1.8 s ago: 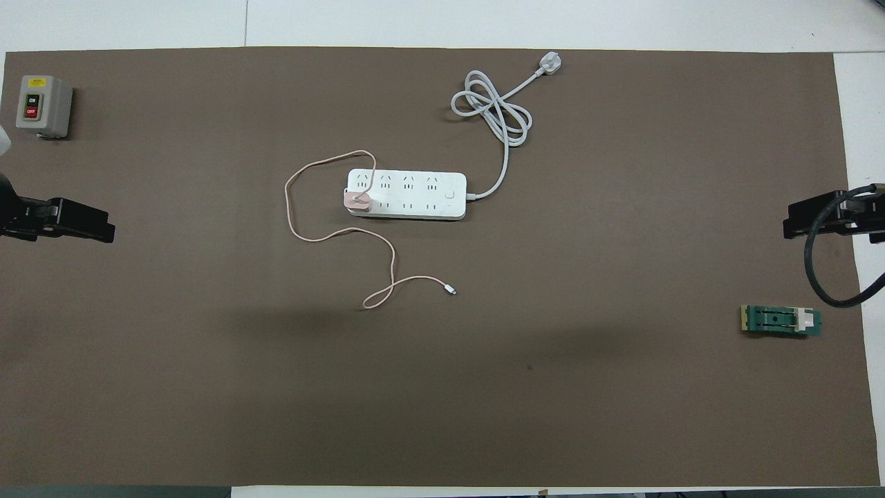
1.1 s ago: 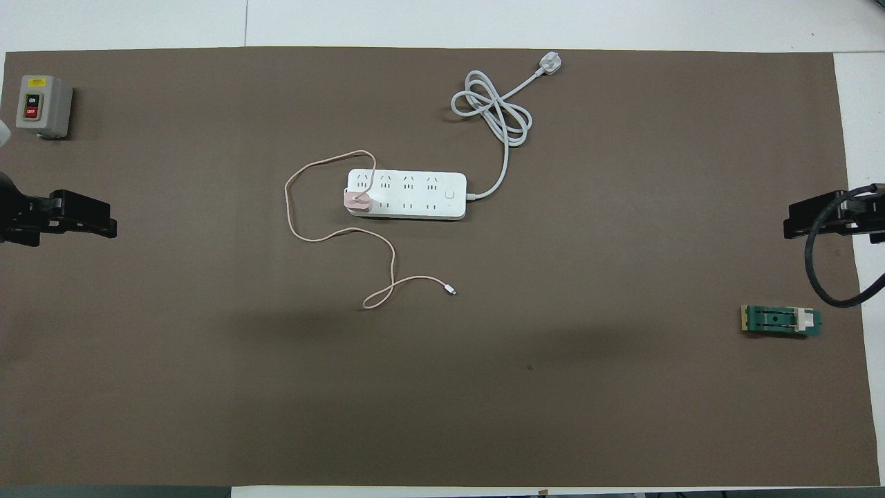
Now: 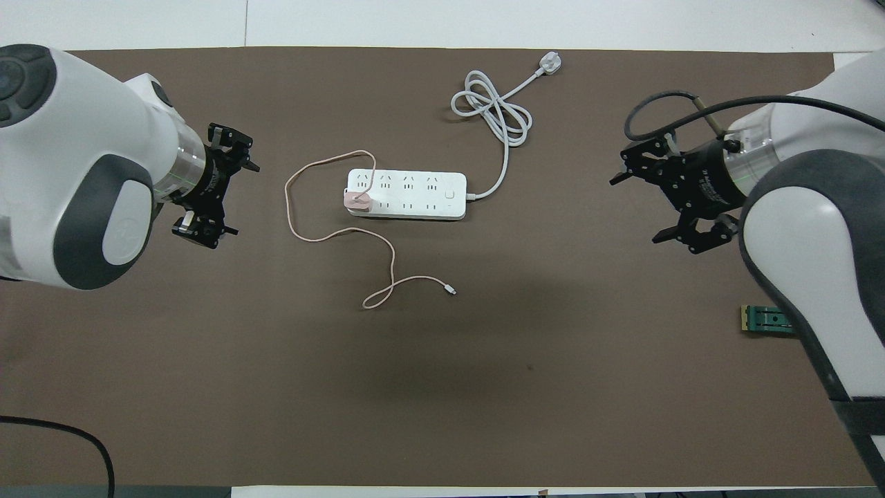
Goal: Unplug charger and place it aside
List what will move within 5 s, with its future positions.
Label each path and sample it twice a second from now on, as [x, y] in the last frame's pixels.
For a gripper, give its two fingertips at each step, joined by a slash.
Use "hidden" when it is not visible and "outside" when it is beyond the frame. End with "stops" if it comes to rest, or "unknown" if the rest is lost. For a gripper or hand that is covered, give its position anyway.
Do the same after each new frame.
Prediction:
robot's left gripper: [252, 169]/[233, 227] [324, 169]/[318, 223] [345, 158]/[347, 207] [351, 169]/[356, 217] [356, 182]/[361, 228] [357, 181]/[361, 226] [358, 174]/[361, 219] [356, 181]/[359, 221] [356, 193]/[356, 209] stops
robot's right gripper: [654, 234]/[615, 181] [541, 215]/[529, 156] [488, 208]/[484, 156] [469, 203]/[464, 155] [433, 208]/[429, 163] [431, 208]/[425, 162] [431, 209]/[425, 163] [432, 210]/[426, 164] [430, 216]/[423, 170] [437, 217]/[429, 171] [438, 218]/[431, 173]

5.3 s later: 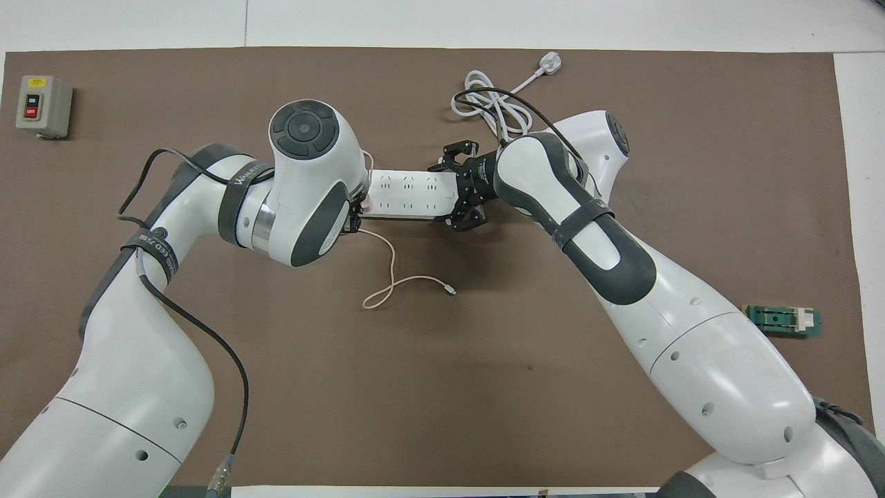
pink charger with cable: [358, 201] [352, 201] [333, 201] [286, 204] [211, 221] [150, 257] [142, 279] [153, 284] [159, 296] [158, 308] [158, 308]
robot's left gripper: [356, 193]/[356, 210] [356, 193]/[355, 209] [327, 193]/[324, 211] [293, 191]/[283, 208] [222, 210]/[202, 219] [156, 251]/[135, 253] [148, 282]/[131, 282] [160, 279]/[146, 279] [165, 288]/[132, 288] [150, 284]/[110, 284] [105, 261]/[55, 269]
robot's right gripper: [437, 217]/[431, 173] [437, 218]/[431, 173] [437, 218]/[431, 173] [437, 217]/[431, 173] [433, 217]/[426, 171] [454, 196]/[448, 144] [534, 185]/[520, 128] [603, 206]/[570, 151] [720, 190]/[665, 160] [823, 170]/[753, 170] [875, 204]/[799, 207]

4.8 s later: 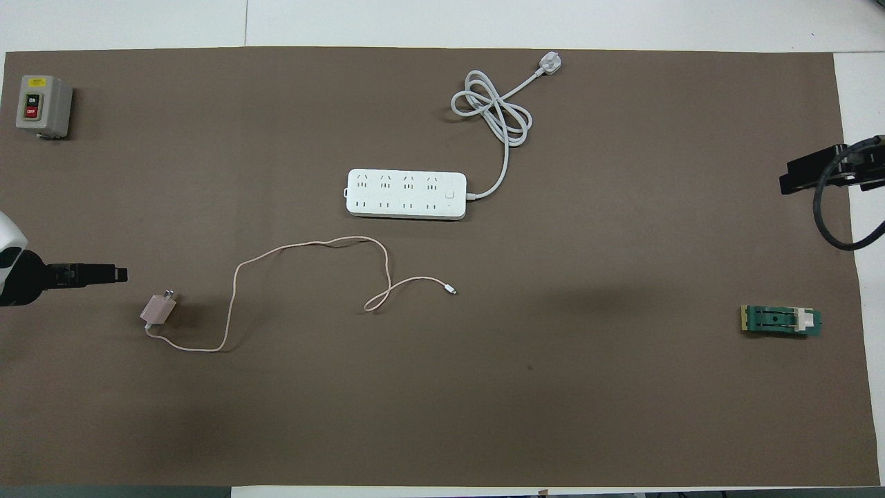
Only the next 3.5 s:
robot's left gripper: [121, 274]/[74, 279] [98, 255]/[43, 266] [69, 248]/[3, 258] [116, 216]/[49, 219] [112, 225]/[44, 227] [120, 218]/[51, 217] stops
robot's right gripper: [862, 181]/[787, 184] [878, 226]/[801, 230] outside/[811, 242] stops

